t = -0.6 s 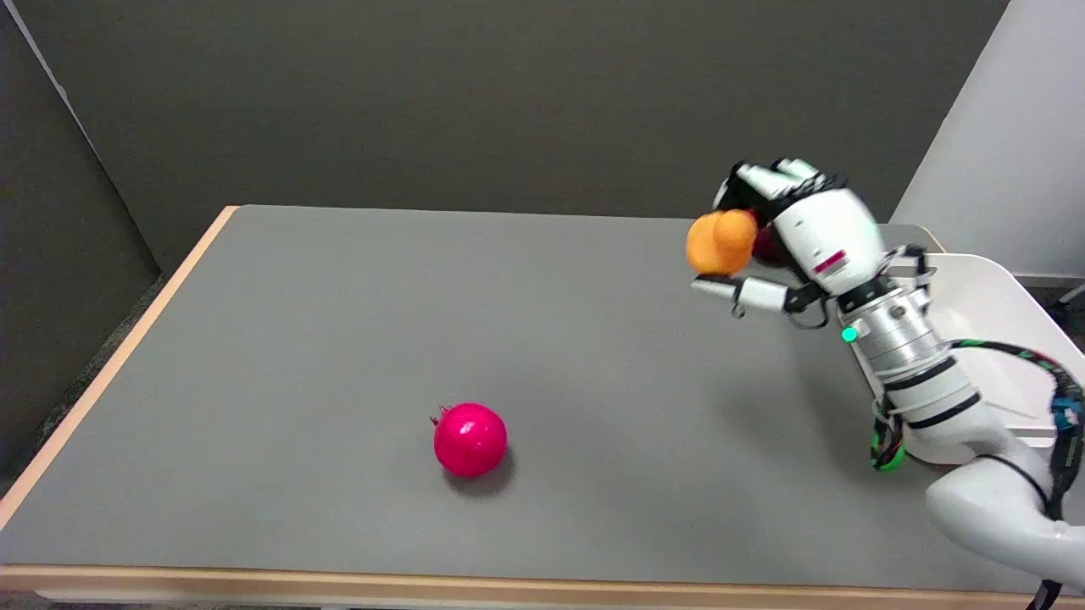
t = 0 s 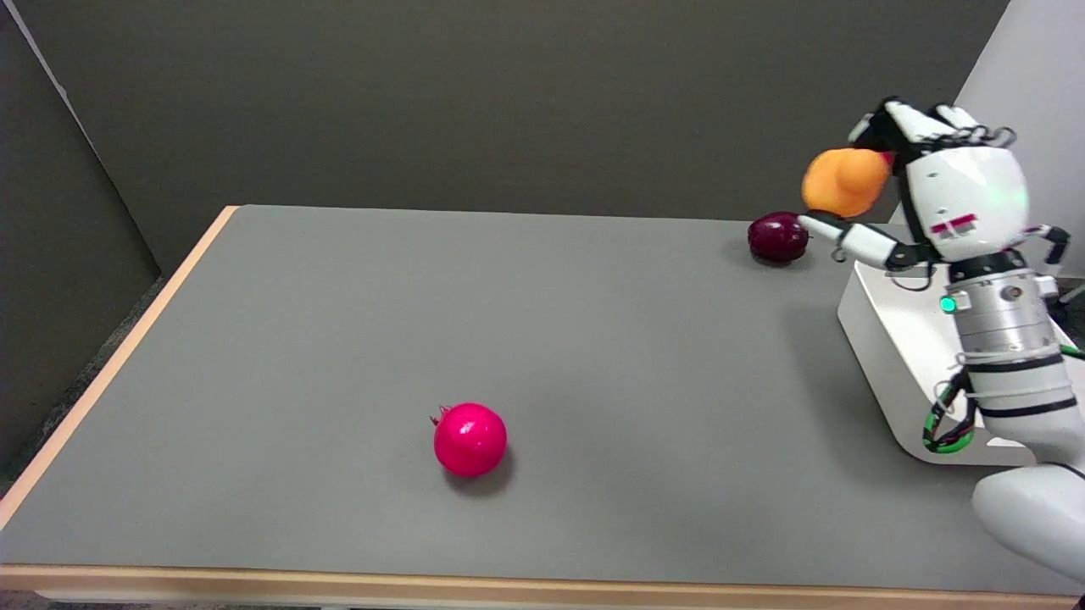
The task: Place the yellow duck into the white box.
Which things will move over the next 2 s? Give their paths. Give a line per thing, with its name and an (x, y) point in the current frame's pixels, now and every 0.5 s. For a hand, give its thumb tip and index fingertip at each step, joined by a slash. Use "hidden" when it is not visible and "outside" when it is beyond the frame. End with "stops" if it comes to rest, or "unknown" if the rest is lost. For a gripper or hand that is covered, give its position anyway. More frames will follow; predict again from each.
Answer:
orange-yellow rubber duck: (846, 181) (929, 224) (959, 280) (951, 307) (958, 324)
white five-fingered robot hand: (802, 219)/(853, 142) (882, 251)/(945, 195) (921, 294)/(983, 241) (927, 287)/(993, 211) (897, 271)/(990, 195)

